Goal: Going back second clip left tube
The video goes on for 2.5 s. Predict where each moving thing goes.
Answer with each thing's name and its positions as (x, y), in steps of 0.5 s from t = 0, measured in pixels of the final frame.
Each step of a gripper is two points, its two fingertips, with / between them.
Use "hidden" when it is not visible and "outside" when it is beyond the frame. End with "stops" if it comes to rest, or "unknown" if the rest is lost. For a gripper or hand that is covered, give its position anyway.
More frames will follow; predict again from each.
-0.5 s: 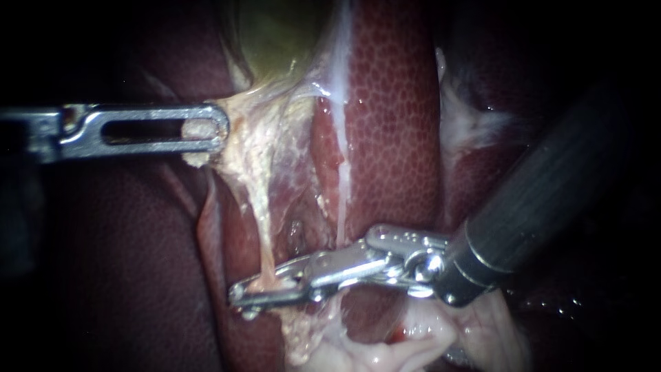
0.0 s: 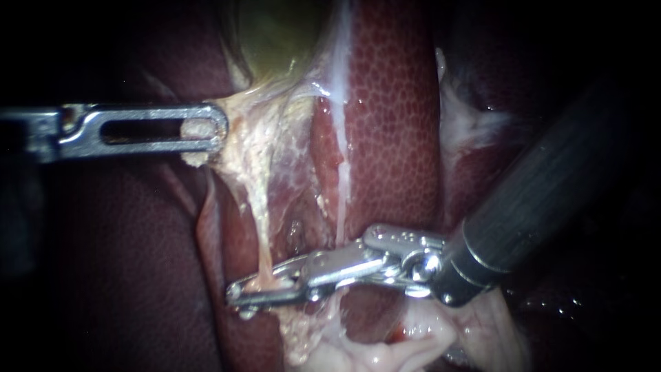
white surgical clip: (266, 287) (268, 283) (270, 281) (271, 282) (281, 282) (297, 280)
yellowish cystic duct: (260, 207) (260, 207) (260, 207) (260, 208) (273, 211) (294, 220)
left gripper: (226, 125)/(223, 132) (224, 126)/(221, 133) (223, 126)/(220, 133) (222, 126)/(219, 133) (237, 129)/(233, 136) (279, 146)/(276, 153)
right gripper: (227, 288)/(233, 307) (252, 264)/(261, 304) (298, 233)/(310, 290) (378, 194)/(393, 257) (393, 183)/(408, 249) (390, 187)/(405, 253)

